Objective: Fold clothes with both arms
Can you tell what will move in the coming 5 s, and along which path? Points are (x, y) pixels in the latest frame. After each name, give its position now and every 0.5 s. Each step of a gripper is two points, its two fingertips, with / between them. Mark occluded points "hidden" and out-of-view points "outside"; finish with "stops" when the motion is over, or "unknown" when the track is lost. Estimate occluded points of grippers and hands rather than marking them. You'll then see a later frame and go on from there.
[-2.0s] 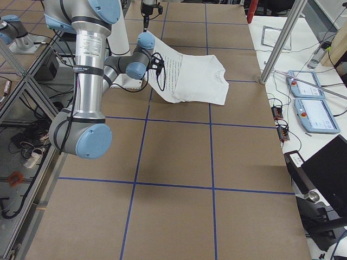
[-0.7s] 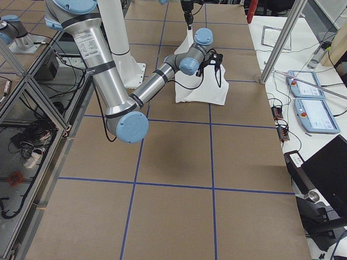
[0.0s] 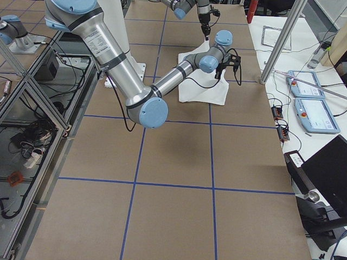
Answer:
robot's left gripper: (206, 41)/(206, 41) (211, 46)/(211, 47) (213, 47)/(213, 47) (214, 47)/(214, 47) (214, 47)/(214, 47) (214, 47)/(215, 48) (213, 44)/(218, 47) (213, 42)/(218, 46) stops
robot's right gripper: (218, 78)/(218, 79) (222, 84)/(222, 84) (223, 88)/(223, 88) (223, 87)/(223, 88) (221, 84)/(221, 85) (221, 83)/(220, 86) (219, 79)/(218, 90) (200, 88)/(198, 99) (187, 93)/(186, 104) (184, 95)/(183, 104) (183, 98)/(183, 100)

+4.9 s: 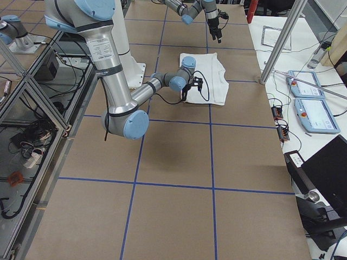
white T-shirt: (204, 79) (196, 85) (188, 90) (178, 95) (159, 99) (155, 100) (155, 100) (155, 100) (156, 99) (162, 96) (168, 93)
robot's left gripper: (214, 41)/(219, 44) (214, 41)/(219, 44) (214, 40)/(219, 43) (215, 39)/(219, 42) (213, 38)/(218, 41) (209, 41)/(213, 44) (187, 48)/(191, 51) (165, 63)/(170, 67) (163, 69)/(167, 74) (164, 71)/(167, 74) (172, 70)/(172, 70)
robot's right gripper: (184, 97)/(183, 101) (184, 99)/(184, 100) (174, 105)/(173, 106) (145, 105)/(145, 105) (119, 100)/(119, 101) (128, 90)/(127, 95) (159, 69)/(155, 81) (174, 65)/(170, 78) (175, 65)/(171, 78) stops

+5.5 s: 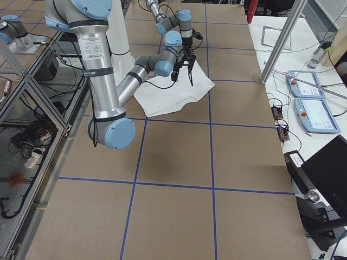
white T-shirt: (173, 90) (190, 84) (198, 82) (203, 82) stops
robot's left gripper: (188, 63)/(188, 63) (208, 61)/(208, 62) (224, 64)/(224, 64) (229, 65)/(229, 65) (229, 62)/(232, 65) (225, 55)/(228, 59) (212, 45)/(214, 49) (202, 38)/(203, 41) stops
robot's right gripper: (180, 68)/(176, 81) (182, 68)/(178, 81) (182, 68)/(179, 80) (183, 68)/(179, 80) (184, 69)/(180, 81) (185, 73)/(183, 85) (188, 77)/(189, 87) (193, 81)/(196, 89) (193, 82)/(196, 89) (191, 85)/(194, 92) (191, 87)/(194, 94)

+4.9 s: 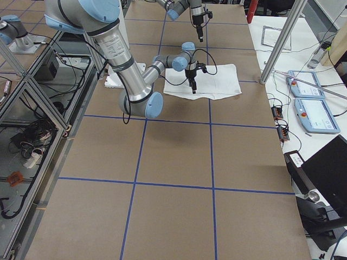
robot's right gripper: (191, 87)/(194, 94) (191, 89)/(194, 95) (192, 90)/(194, 95) (191, 91)/(194, 96) (191, 92)/(194, 97) (191, 91)/(195, 96) (192, 91)/(195, 96) (193, 91)/(197, 97) (195, 91)/(198, 97) (195, 95)/(199, 102) (195, 98)/(200, 104)

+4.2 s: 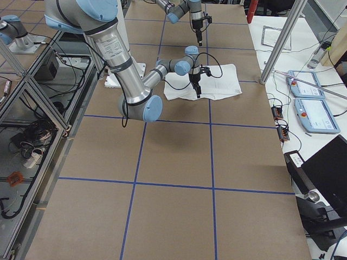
robot's left gripper: (199, 44)/(200, 47) (199, 44)/(201, 47) (199, 44)/(201, 47) (196, 45)/(198, 48) (180, 53)/(183, 56) (164, 60)/(168, 64) (165, 63)/(169, 67) (166, 64)/(170, 68) (167, 66)/(170, 70) (169, 68)/(170, 70) (170, 68)/(170, 68)
robot's right gripper: (195, 92)/(198, 98) (195, 98)/(200, 104) (194, 93)/(199, 100) (188, 82)/(191, 91) (182, 75)/(183, 85) (181, 72)/(182, 82) stops

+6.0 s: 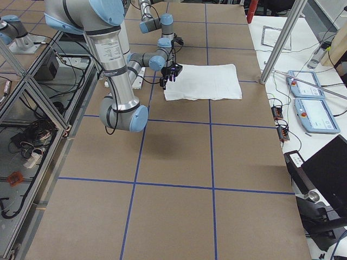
white T-shirt: (203, 82) (203, 82) (203, 82) (203, 82) (203, 82) (203, 82) (203, 82) (202, 82) (194, 81) (186, 79) (175, 77)
robot's left gripper: (170, 66)/(170, 66) (170, 66)/(170, 66) (170, 66)/(170, 66) (170, 66)/(171, 66) (171, 66)/(171, 66) (171, 65)/(171, 66) (171, 65)/(172, 66) (171, 65)/(171, 65) (169, 62)/(169, 62) (157, 56)/(157, 56) (151, 49)/(151, 49)
robot's right gripper: (170, 81)/(165, 89) (169, 85)/(163, 92) (169, 87)/(162, 93) (168, 87)/(162, 94) (168, 88)/(162, 94) (167, 89)/(163, 93) (166, 89)/(164, 91) (165, 87)/(165, 87) (162, 82)/(162, 82) (147, 71)/(147, 71) (146, 66)/(146, 66)

